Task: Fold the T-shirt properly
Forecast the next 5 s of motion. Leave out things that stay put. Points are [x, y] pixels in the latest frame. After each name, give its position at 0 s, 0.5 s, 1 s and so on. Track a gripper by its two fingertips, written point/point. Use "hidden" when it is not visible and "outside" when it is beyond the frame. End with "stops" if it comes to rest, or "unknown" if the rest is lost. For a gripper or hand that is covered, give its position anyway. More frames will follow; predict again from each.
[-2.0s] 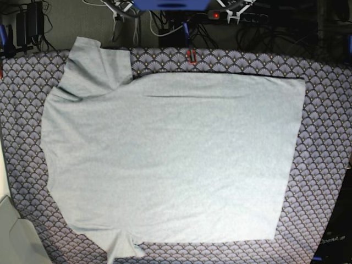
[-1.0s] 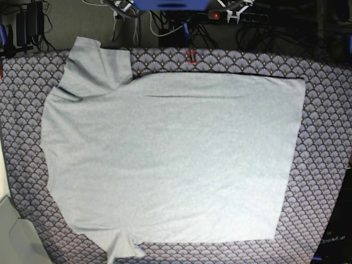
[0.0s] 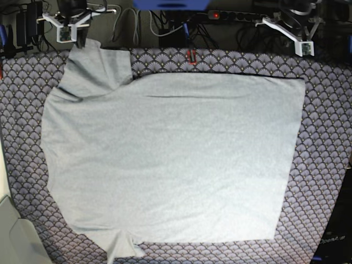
light grey T-shirt: [166, 156] [166, 156] [166, 156] [166, 156] [166, 156] [166, 156] [166, 156] [166, 156] [165, 159] [163, 175] [162, 187]
robot's left gripper: [281, 44]/[281, 44] [311, 90]/[295, 95] [307, 91]/[292, 98] [307, 92]/[292, 99] [307, 94]/[293, 102] [304, 90]/[291, 98] [304, 86]/[292, 94] [300, 86]/[297, 89] [297, 103]/[296, 104] [299, 152]/[298, 153] [284, 184]/[283, 184]
robot's right gripper: [86, 44]/[85, 44] [89, 80]/[70, 79] [69, 85]/[53, 81] [81, 69]/[66, 66] [85, 71]/[71, 69] [77, 70]/[75, 70] [77, 70]/[76, 70] [77, 72]/[76, 71] [73, 92]/[71, 92] [59, 144]/[58, 143] [63, 172]/[61, 171]

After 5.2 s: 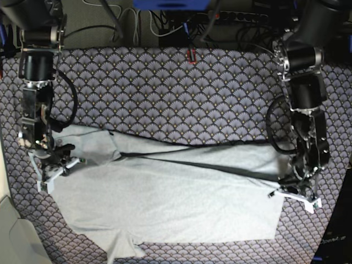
robot's left gripper: [284, 194]/[283, 194] [279, 207]/[278, 207] [288, 189]/[287, 189] [292, 192]/[291, 193] [293, 197]/[292, 197] [300, 192]/[286, 196] [294, 171]/[280, 174] [293, 156]/[280, 161] [288, 156]/[275, 162] [282, 159]/[279, 160] [284, 160]/[283, 161]
robot's right gripper: [68, 174]/[66, 174] [67, 178]/[66, 177] [67, 181]/[66, 181] [67, 183]/[65, 183] [64, 194]/[63, 194] [69, 189]/[56, 189] [69, 173]/[55, 175] [61, 170]/[47, 170] [54, 167]/[40, 167] [50, 160]/[36, 159] [52, 154]/[39, 153]

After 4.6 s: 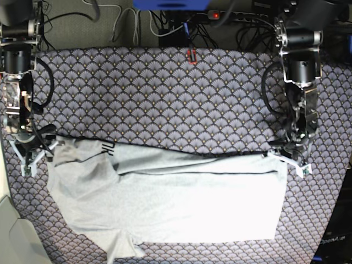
light grey T-shirt: [162, 195] [162, 195] [162, 194] [162, 194] [162, 192] [164, 182] [167, 158] [171, 135] [171, 130] stops
robot's left gripper: [281, 159]/[279, 159] [285, 162]/[284, 163] [289, 165]/[288, 165] [292, 167]/[291, 167] [294, 166]/[293, 167] [298, 152]/[297, 152] [314, 125]/[313, 125] [314, 94]/[312, 94] [319, 91]/[318, 91] [328, 89]/[310, 93] outside/[339, 145]
robot's right gripper: [52, 160]/[38, 159] [54, 153]/[40, 152] [58, 142]/[45, 141] [57, 141]/[44, 140] [52, 136]/[51, 136] [50, 126]/[48, 127] [49, 99]/[48, 99] [52, 73]/[50, 73] [52, 69]/[51, 69] [54, 64]/[43, 66] [21, 116]/[9, 118]

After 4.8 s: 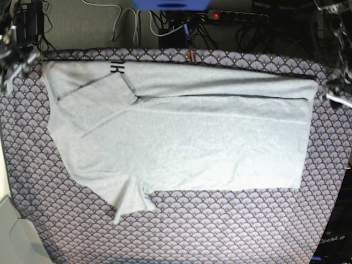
light grey T-shirt: [171, 128] [171, 128] [171, 128] [171, 128] [171, 128] [171, 128] [171, 128] [171, 128] [171, 128] [171, 128] [171, 117]
robot's left gripper: [348, 100]/[331, 107] [325, 168]/[308, 177] [313, 178]/[295, 184] [310, 177]/[293, 184] [306, 177]/[289, 184] [306, 177]/[289, 184] [306, 171]/[289, 178] [306, 168]/[289, 175] [298, 172]/[297, 172] [297, 171]/[296, 171] [312, 160]/[312, 161]
robot's right gripper: [29, 75]/[17, 76] [55, 161]/[43, 164] [69, 173]/[58, 175] [76, 172]/[65, 174] [72, 169]/[71, 170] [73, 168]/[72, 168] [73, 168]/[72, 168] [73, 168]/[72, 168] [73, 168]/[72, 168] [65, 165]/[64, 165] [55, 155]/[54, 155]

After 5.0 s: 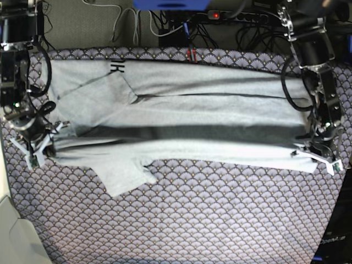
light grey T-shirt: [171, 117] [171, 111] [171, 105] [171, 99] stops
robot's left gripper: [312, 160]/[312, 161] [313, 139]/[312, 139] [324, 127]/[323, 127] [320, 119]/[319, 120] [321, 114]/[301, 119] [321, 118]/[299, 124] [321, 116]/[299, 122] [324, 120]/[302, 126] [323, 120]/[302, 126] [324, 124]/[302, 130] [323, 118]/[302, 124]
robot's right gripper: [55, 155]/[54, 155] [59, 119]/[58, 119] [56, 109]/[55, 109] [61, 93]/[60, 93] [60, 86]/[59, 86] [59, 87]/[58, 87] [58, 85]/[57, 86] [57, 90]/[55, 90] [56, 89]/[54, 90] [64, 85]/[48, 92] [57, 134]/[40, 141]

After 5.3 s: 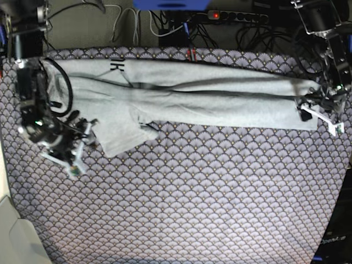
light grey T-shirt: [171, 97] [171, 97] [171, 97] [173, 96] [174, 95] [175, 94] [175, 94] [175, 94] [174, 93] [163, 93] [142, 94]
robot's left gripper: [322, 113]/[301, 119] [322, 108]/[300, 114] [322, 108]/[300, 113] [321, 108]/[300, 114] [321, 108]/[300, 114] [322, 108]/[300, 114] [322, 108]/[301, 113] [315, 105]/[294, 109] [299, 107]/[296, 108] [273, 126]/[270, 126] [173, 112]/[170, 111]
robot's right gripper: [94, 145]/[79, 155] [118, 143]/[104, 151] [111, 146]/[107, 148] [102, 136]/[101, 137] [86, 106]/[85, 107] [78, 87]/[77, 88] [81, 81]/[80, 81] [81, 79]/[78, 80] [81, 80]/[78, 81] [81, 83]/[78, 84] [81, 84]/[78, 85]

